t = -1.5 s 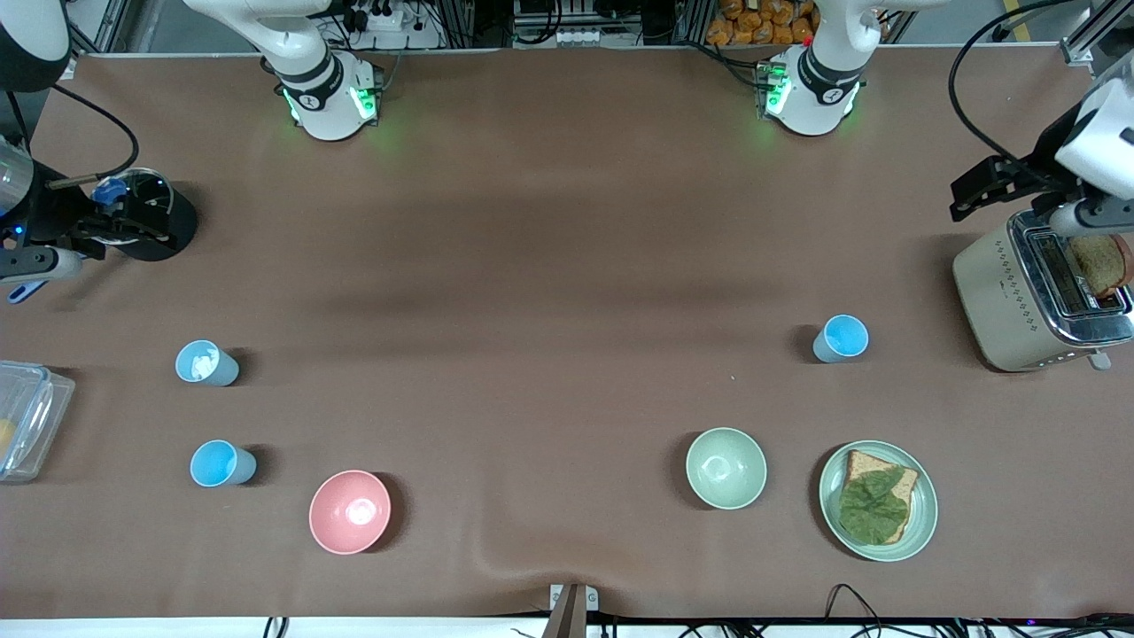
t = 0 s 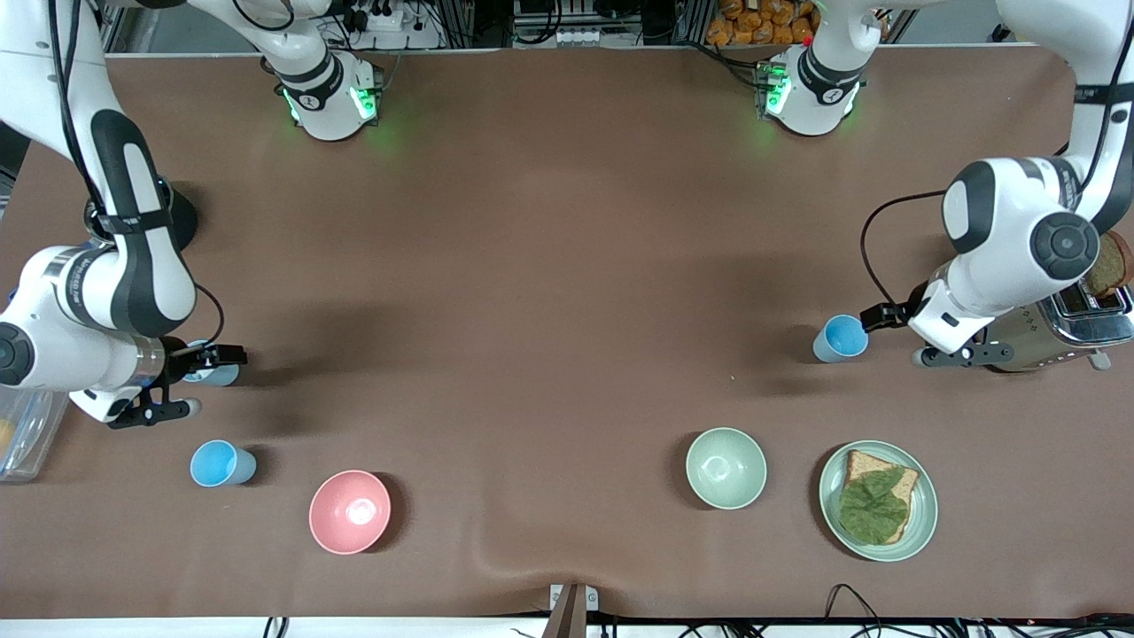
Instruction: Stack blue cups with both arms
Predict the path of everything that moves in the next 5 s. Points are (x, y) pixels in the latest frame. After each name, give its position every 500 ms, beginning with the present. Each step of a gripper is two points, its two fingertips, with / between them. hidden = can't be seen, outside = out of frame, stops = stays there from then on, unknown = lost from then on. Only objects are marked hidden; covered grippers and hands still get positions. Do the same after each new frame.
pale blue cup with white contents: (207, 363) (207, 363) (210, 363) (217, 362) (221, 354) (251, 337) (313, 320) (370, 313) (478, 308) (546, 312) (548, 313)
bright blue cup: (840, 339) (840, 339) (840, 339) (773, 345) (632, 322) (570, 317) stops
robot's left gripper: (868, 329)/(920, 325) (856, 339)/(905, 335) (845, 345)/(869, 344) (788, 349)/(790, 349) (642, 319)/(644, 319) (580, 316)/(582, 316) (569, 320)/(585, 316) (600, 339)/(649, 321) (779, 337)/(840, 317) (899, 298)/(969, 288) (937, 267)/(1011, 260)
robot's right gripper: (194, 367)/(241, 358) (211, 368)/(253, 357) (228, 363)/(239, 359) (232, 356)/(234, 355) (233, 346)/(236, 345) (267, 332)/(269, 331) (323, 314)/(326, 313) (370, 304)/(373, 304) (507, 281)/(510, 281) (555, 307)/(558, 307) (560, 307)/(563, 306)

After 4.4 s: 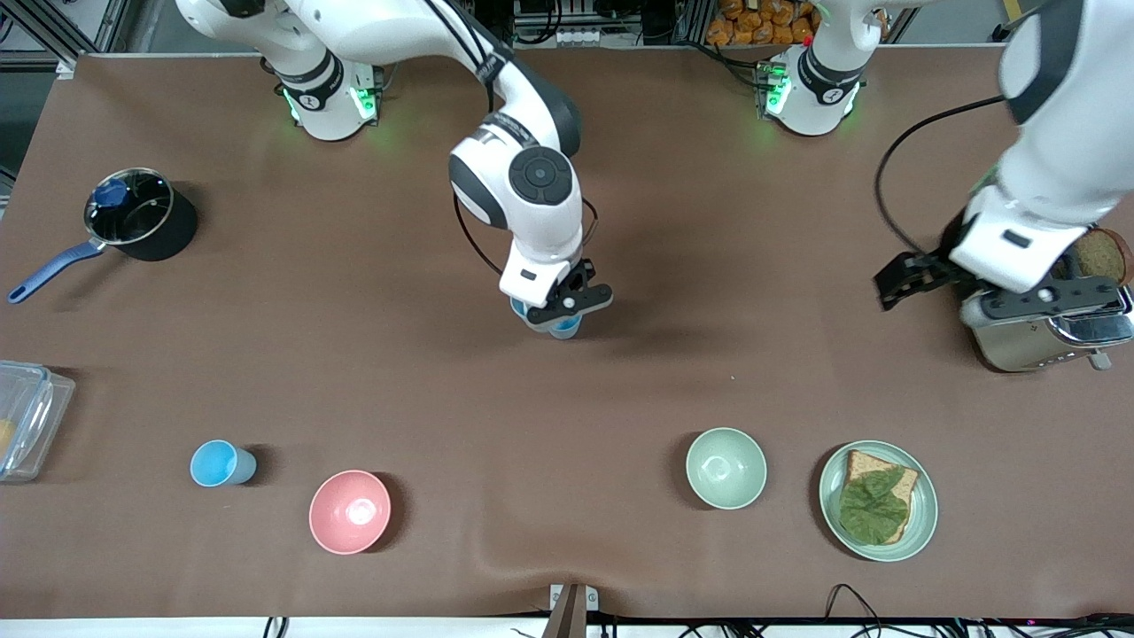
robot's left gripper: (881, 306)/(950, 296) (931, 274)/(1005, 268) (958, 246)/(1031, 238) (951, 237)/(1024, 230) stops
robot's right gripper: (553, 300)/(556, 299) (559, 309)/(561, 308) (567, 301)/(569, 300) (571, 296)/(574, 295) (563, 298)/(582, 292) (529, 305)/(578, 292) (375, 325)/(433, 306) (199, 293)/(264, 276) (122, 228)/(192, 216) (109, 221)/(180, 211) (105, 220)/(176, 211)

